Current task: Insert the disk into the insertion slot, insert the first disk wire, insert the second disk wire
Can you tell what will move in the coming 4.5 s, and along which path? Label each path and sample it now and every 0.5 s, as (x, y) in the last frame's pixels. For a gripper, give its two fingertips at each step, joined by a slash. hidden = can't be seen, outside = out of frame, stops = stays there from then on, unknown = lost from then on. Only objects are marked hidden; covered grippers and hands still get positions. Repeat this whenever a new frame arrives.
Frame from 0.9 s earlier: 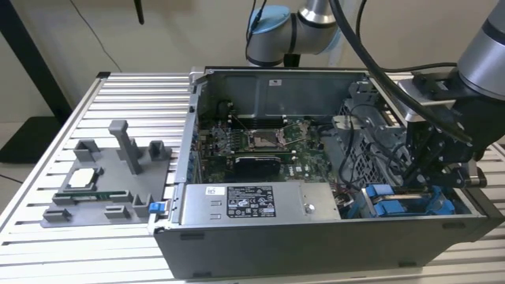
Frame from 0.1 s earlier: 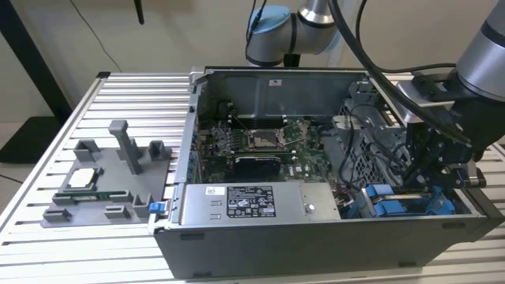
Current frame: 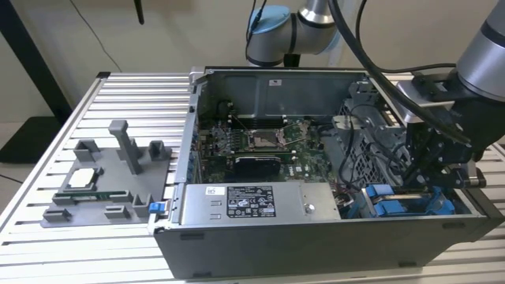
gripper: (411, 180)/(411, 180) (411, 180)/(411, 180) (410, 181)/(410, 181) (410, 181)/(410, 181) (409, 183)/(409, 183) (401, 161)/(423, 201) (403, 151)/(430, 199) (408, 142)/(437, 191) (412, 136)/(443, 185) (416, 130)/(448, 179)

